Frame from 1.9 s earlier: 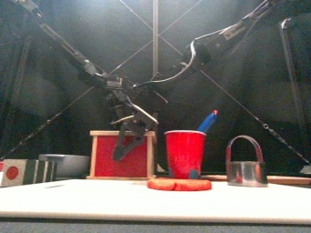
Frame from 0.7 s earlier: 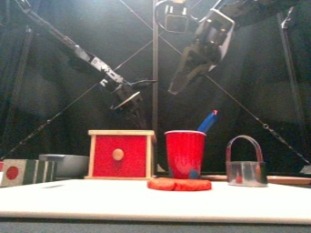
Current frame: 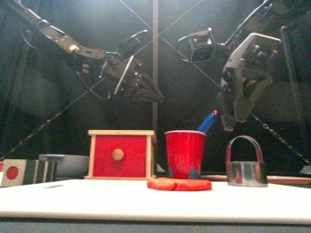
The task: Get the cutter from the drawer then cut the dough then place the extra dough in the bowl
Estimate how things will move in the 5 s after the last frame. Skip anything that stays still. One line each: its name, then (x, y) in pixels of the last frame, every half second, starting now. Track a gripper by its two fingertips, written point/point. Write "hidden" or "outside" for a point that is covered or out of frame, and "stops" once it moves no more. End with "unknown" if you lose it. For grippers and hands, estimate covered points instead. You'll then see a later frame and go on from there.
round metal cutter with handle: (246, 165) (246, 165) (242, 161) (203, 148) (192, 151) (181, 153) (178, 154) stops
robot's left gripper: (162, 98)/(167, 94) (152, 84)/(155, 77) (137, 84)/(141, 76) (128, 94)/(129, 88) (123, 101)/(123, 95) (121, 102)/(122, 97) (121, 103)/(122, 97) (121, 103)/(122, 96) (143, 92)/(145, 82) (165, 100)/(173, 86) (164, 129)/(176, 123)
robot's right gripper: (233, 113)/(221, 125) (237, 139)/(225, 145) (233, 136)/(230, 138) (195, 120)/(192, 123) (169, 116)/(168, 120) (168, 122)/(167, 125) (167, 125)/(165, 129) (164, 119)/(159, 129) (176, 68)/(166, 82) (224, 79)/(204, 90) (196, 118)/(181, 126)

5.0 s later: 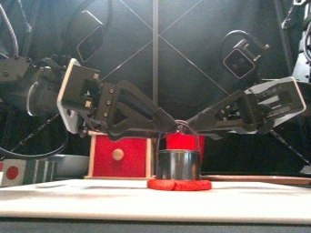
round metal cutter with handle: (178, 155) (178, 155) (178, 155) (178, 155) (179, 156) (179, 158) (178, 162) (178, 164) stops
robot's left gripper: (164, 129)/(176, 123) (164, 135)/(177, 131) (168, 137)/(179, 133) (169, 139)/(179, 135) (168, 146)/(176, 144) (165, 156)/(172, 155) (161, 179)/(167, 180) (157, 190)/(162, 193) (154, 199)/(158, 203) (153, 200)/(158, 204) (155, 196)/(159, 200)
robot's right gripper: (196, 118)/(181, 126) (198, 124)/(182, 131) (197, 126)/(182, 134) (188, 129)/(176, 136) (186, 136)/(182, 139) (185, 143)/(180, 145) (184, 158)/(181, 159) (190, 180)/(187, 180) (193, 185)/(191, 185) stops

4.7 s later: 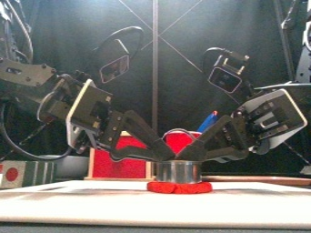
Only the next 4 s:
robot's left gripper: (154, 200)/(158, 204) (158, 187)/(161, 189) (166, 161)/(172, 158) (171, 155)/(178, 152) (184, 128)/(191, 119) (172, 100)/(175, 90) (155, 135)/(156, 135) (156, 160)/(156, 163) (157, 176)/(158, 182)
robot's right gripper: (195, 185)/(192, 184) (194, 183)/(191, 183) (194, 172)/(188, 173) (190, 163)/(180, 167) (188, 139)/(177, 148) (184, 127)/(173, 138) (176, 127)/(170, 137) (173, 121)/(167, 133) (180, 133)/(173, 143)

